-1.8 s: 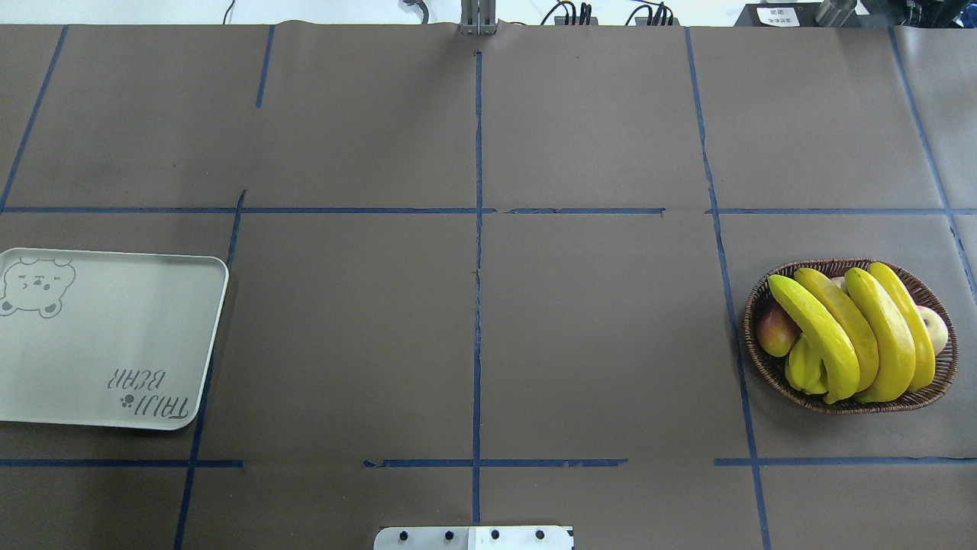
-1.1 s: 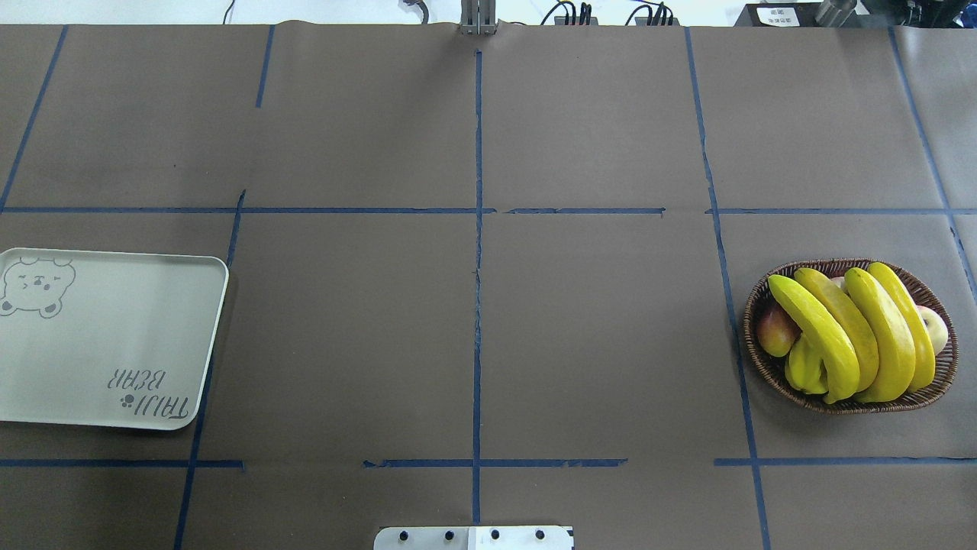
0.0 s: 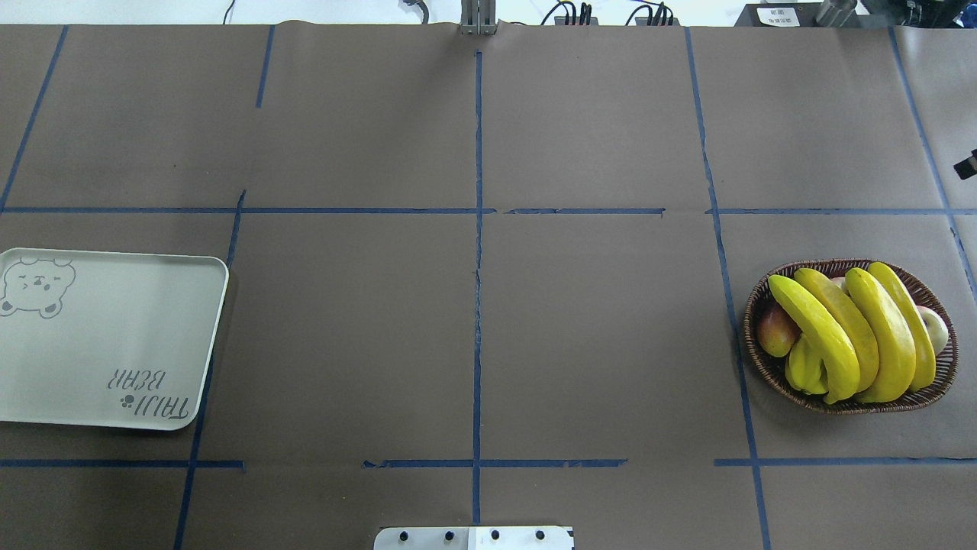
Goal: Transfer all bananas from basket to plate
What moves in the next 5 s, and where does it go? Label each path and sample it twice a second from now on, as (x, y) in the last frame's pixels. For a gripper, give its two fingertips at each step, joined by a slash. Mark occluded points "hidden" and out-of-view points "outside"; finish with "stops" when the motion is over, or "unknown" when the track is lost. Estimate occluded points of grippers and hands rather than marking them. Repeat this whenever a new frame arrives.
bright yellow banana: (824, 332) (824, 332) (824, 332) (824, 332) (825, 331) (837, 316) (841, 303) (820, 299) (689, 246) (564, 191) (506, 164)
robot's left gripper: outside outside outside outside outside outside outside outside outside (13, 158)/(76, 137) (228, 174)/(281, 132)
robot's right gripper: (961, 173)/outside (799, 186)/(855, 163) (740, 261)/(797, 234) (760, 313)/(815, 283) (776, 327)/(824, 296) (802, 309)/(825, 293) (811, 282)/(836, 267) (777, 257)/(803, 246) (667, 192)/(694, 192) (568, 138)/(593, 148) (504, 133)/(530, 144)

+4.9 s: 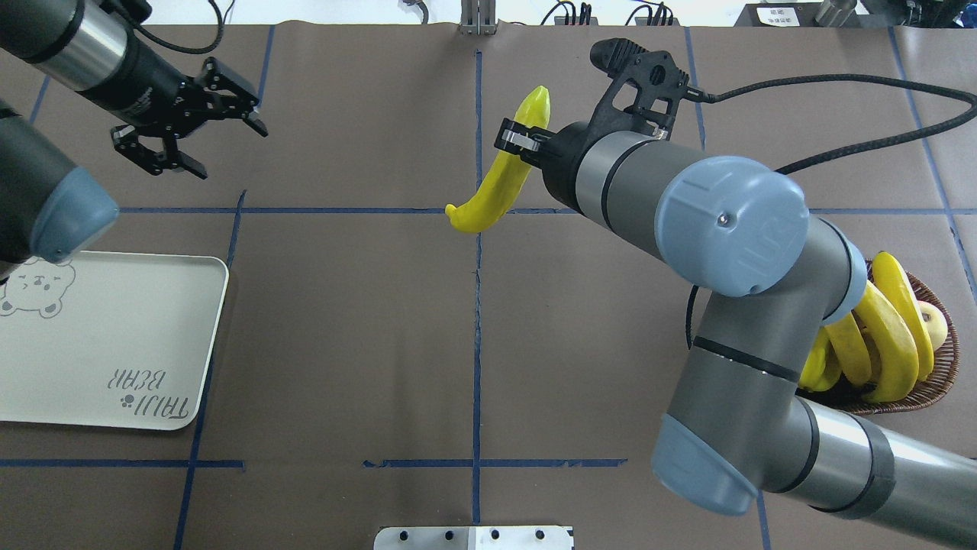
bright yellow banana: (505, 167) (508, 150) (503, 152) (497, 155) (491, 158) (486, 147) (482, 135) (426, 141) (307, 175) (93, 279) (17, 316)
robot's left gripper: (205, 172)/(260, 133) (323, 197)/(353, 134) (411, 215)/(424, 146) (442, 235)/(454, 166) (453, 243)/(465, 175) (462, 228)/(467, 198) (455, 217)/(459, 187) (390, 193)/(397, 164) (235, 221)/(252, 200) (49, 266)/(76, 258) outside/(5, 284)
robot's right gripper: (507, 134)/(534, 144) (508, 120)/(535, 131) (503, 128)/(530, 139) (492, 133)/(520, 144) (491, 132)/(519, 143) (491, 133)/(519, 143) (474, 135)/(538, 157) (486, 163)/(560, 179) (551, 182)/(628, 193) (645, 210)/(719, 214) (701, 217)/(774, 215)

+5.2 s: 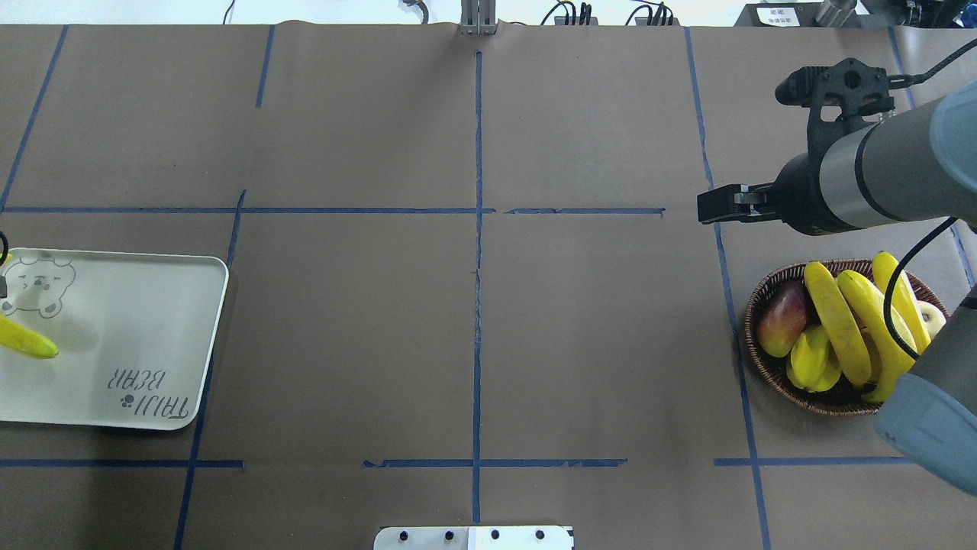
robot's left gripper: outside outside/(11, 291) outside/(39, 292) outside/(60, 271) (9, 265)/(72, 259) (10, 263)/(73, 256) stops
robot's right gripper: (705, 216)/(778, 214) (713, 209)/(787, 208) (758, 218)/(831, 208) (825, 248)/(894, 233) (838, 281)/(897, 265) (856, 295)/(899, 279) (860, 300)/(899, 284) (852, 303)/(890, 287) (851, 306)/(887, 292) (852, 307)/(880, 296) (856, 297)/(877, 289)

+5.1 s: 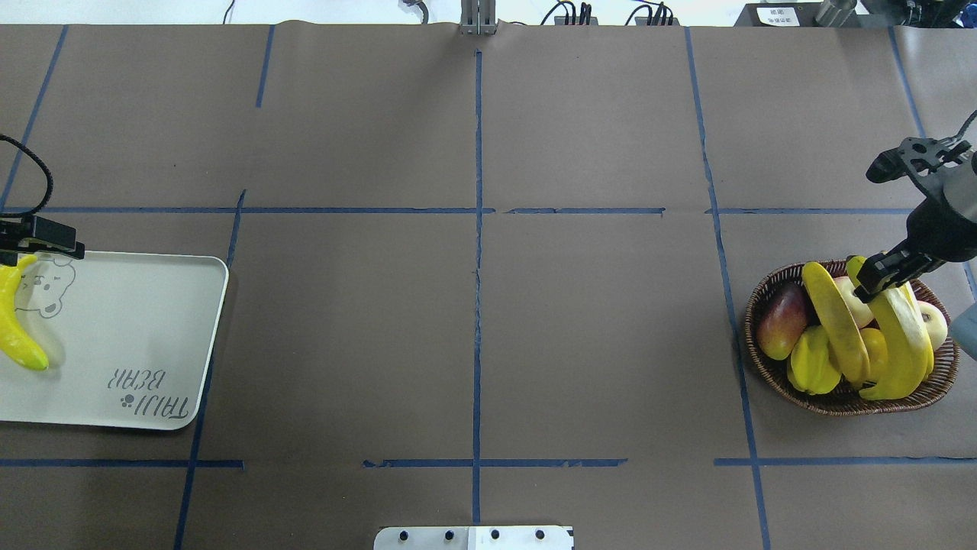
curved dark-tipped banana: (896, 328) (832, 268) (766, 208) (651, 178) (558, 156) (518, 153) (514, 148) (514, 148) (514, 146) (511, 131) (479, 123)
robot's left gripper: (15, 259)/(78, 253) (26, 253)/(88, 246) (139, 220)/(198, 201) (260, 220)/(309, 176) (363, 217)/(390, 152) (433, 207)/(442, 139) (467, 217)/(472, 148) (488, 235)/(494, 167) (495, 214)/(497, 179) (489, 195)/(489, 163) (445, 184)/(446, 154)
robot's right gripper: (860, 297)/(882, 289) (853, 267)/(878, 260) (750, 161)/(778, 161) (620, 122)/(649, 126) (538, 127)/(568, 132) (512, 123)/(543, 128) (510, 119)/(540, 124) (510, 117)/(541, 122) (509, 119)/(540, 124) (491, 128)/(559, 138) (524, 164)/(600, 174)

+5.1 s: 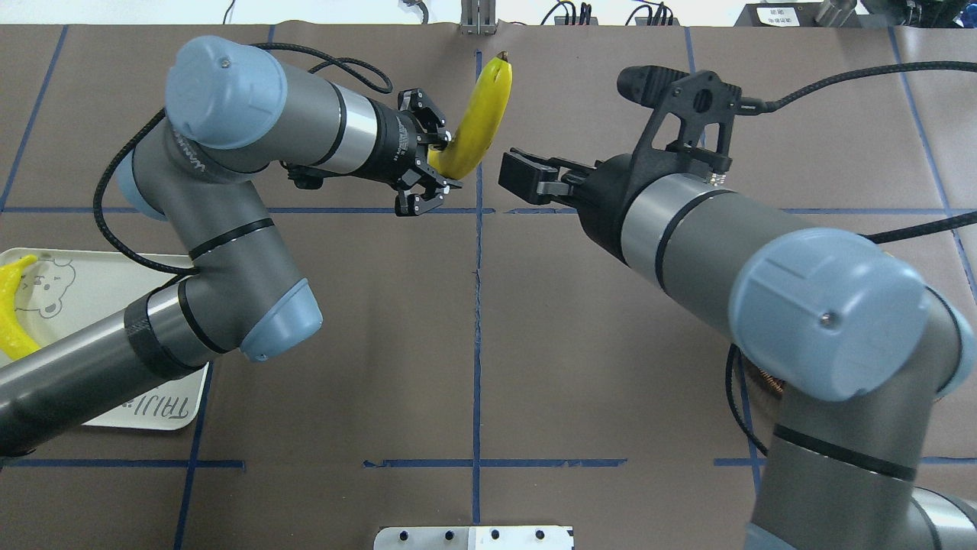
curved dark-tipped banana: (475, 122) (354, 173) (233, 224) (123, 268) (89, 309) (74, 318) (63, 320) stops
robot's left gripper: (434, 185)/(436, 156) (320, 216)/(332, 191) (170, 250)/(191, 235) (67, 265)/(95, 258) (55, 291)/(83, 287) (40, 298)/(70, 297) (23, 298)/(71, 300) (21, 291)/(89, 292) (38, 272)/(109, 272) stops
robot's right gripper: (536, 168)/(613, 176) (668, 159)/(746, 154) (767, 179)/(842, 170) (821, 207)/(892, 200) (842, 219)/(912, 213) (844, 219)/(914, 214) (847, 220)/(917, 215) (865, 241)/(932, 234) (871, 257)/(933, 252) (868, 263)/(927, 261) (871, 270)/(929, 269)

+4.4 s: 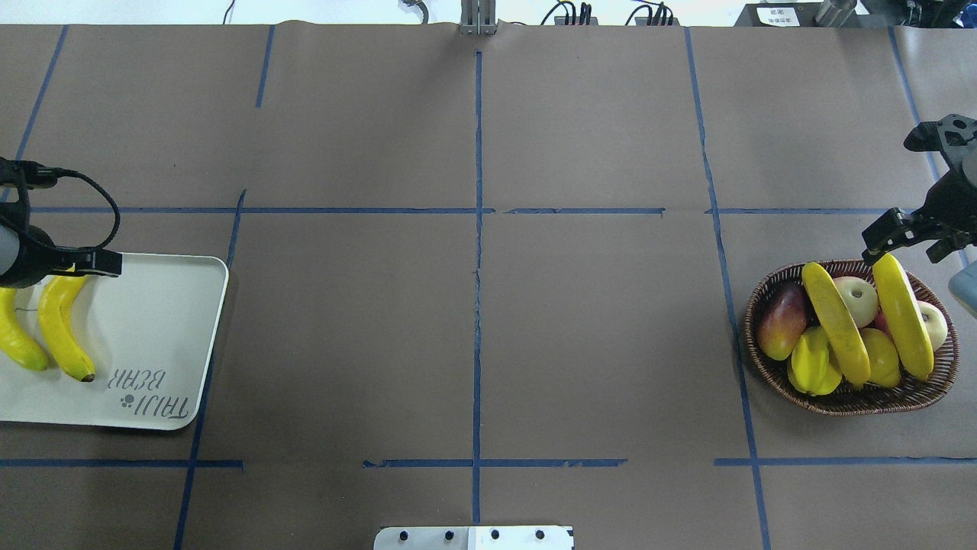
straighter yellow banana: (905, 315) (905, 315) (905, 315) (905, 316) (903, 310) (906, 303) (888, 251) (772, 141) (642, 96) (572, 96) (521, 106)
robot's left gripper: (42, 268)/(112, 269) (43, 267)/(114, 267) (42, 267)/(113, 267) (42, 267)/(113, 267) (41, 267)/(112, 267) (43, 267)/(113, 267) (81, 257)/(151, 254) (177, 258)/(242, 235) (263, 245)/(314, 193) (321, 227)/(346, 160) (380, 199)/(387, 127)
robot's right gripper: (867, 262)/(927, 259) (871, 269)/(931, 268) (872, 272)/(925, 272) (871, 277)/(919, 276) (868, 274)/(896, 273) (867, 259)/(894, 259) (856, 200)/(884, 203) (763, 72)/(795, 81) (626, 36)/(661, 45) (553, 47)/(586, 61) (525, 56)/(559, 71)

